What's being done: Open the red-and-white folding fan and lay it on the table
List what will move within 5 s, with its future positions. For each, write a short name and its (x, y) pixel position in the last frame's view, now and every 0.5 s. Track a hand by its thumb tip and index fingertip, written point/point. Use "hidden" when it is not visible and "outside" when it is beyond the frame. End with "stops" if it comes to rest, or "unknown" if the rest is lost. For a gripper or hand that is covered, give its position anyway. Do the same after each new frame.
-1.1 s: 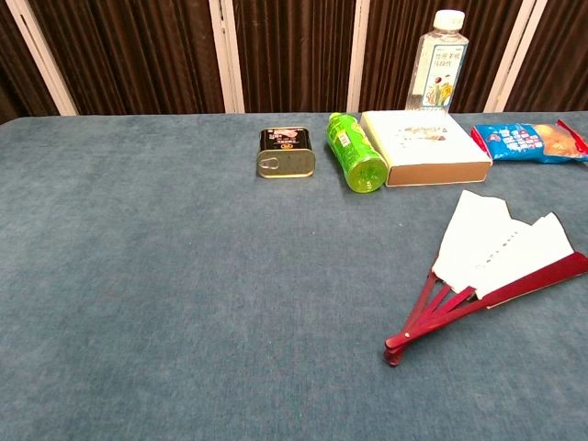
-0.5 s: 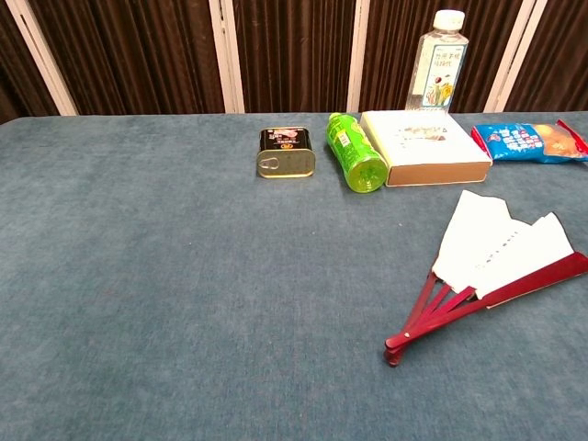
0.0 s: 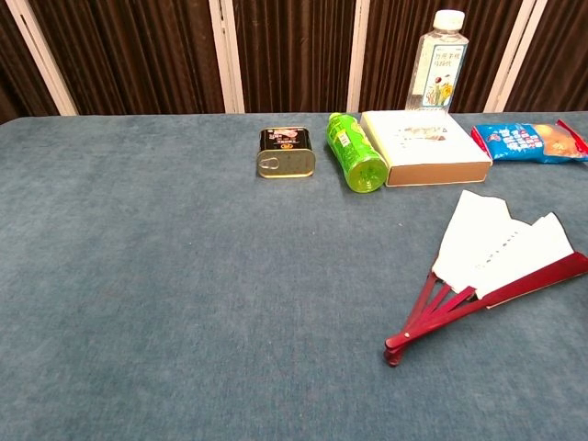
red-and-white folding fan: (492, 264) (492, 264) (492, 264) (492, 264) (491, 264) (490, 260) (486, 241) (452, 178) (341, 120) (229, 101) (175, 95)
right robot hand: outside (566, 304)/(541, 251) (527, 315)/(508, 273) (516, 307)/(507, 278) (511, 302)/(510, 281) (512, 287)/(516, 271) (509, 253)/(517, 240) (466, 171)/(486, 162) (361, 101)/(376, 86) (255, 78)/(276, 59) (199, 72)/(221, 49)

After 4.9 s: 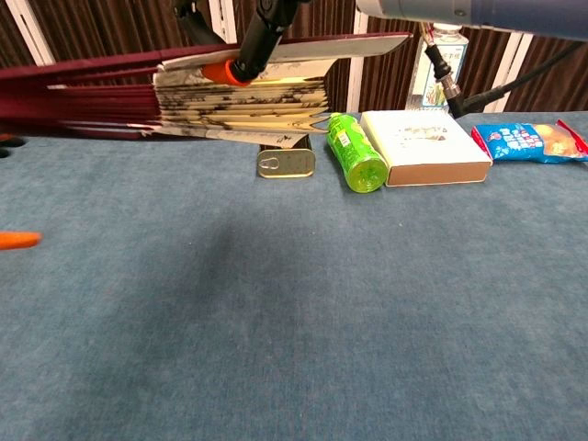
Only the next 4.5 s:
red-and-white folding fan: (179, 94) (161, 99) (179, 101) (182, 94) (206, 78) (238, 74) (256, 107) (217, 163) (210, 198) (220, 214)
left robot hand: (40, 238)/(15, 136) (153, 219)/(124, 130) (225, 204)/(187, 130) (211, 177)/(181, 134) (153, 150)/(135, 124) (67, 130)/(49, 101) (23, 134)/(7, 120) (19, 151)/(13, 159) (32, 132)/(3, 101) outside
right robot hand: (202, 71)/(223, 48) (187, 78)/(210, 55) (209, 77)/(231, 54) (226, 67)/(246, 41) (294, 39)/(306, 14) (374, 30)/(390, 20) (416, 85)/(421, 55) (467, 134)/(418, 69) (514, 143)/(459, 69) (531, 147)/(478, 72)

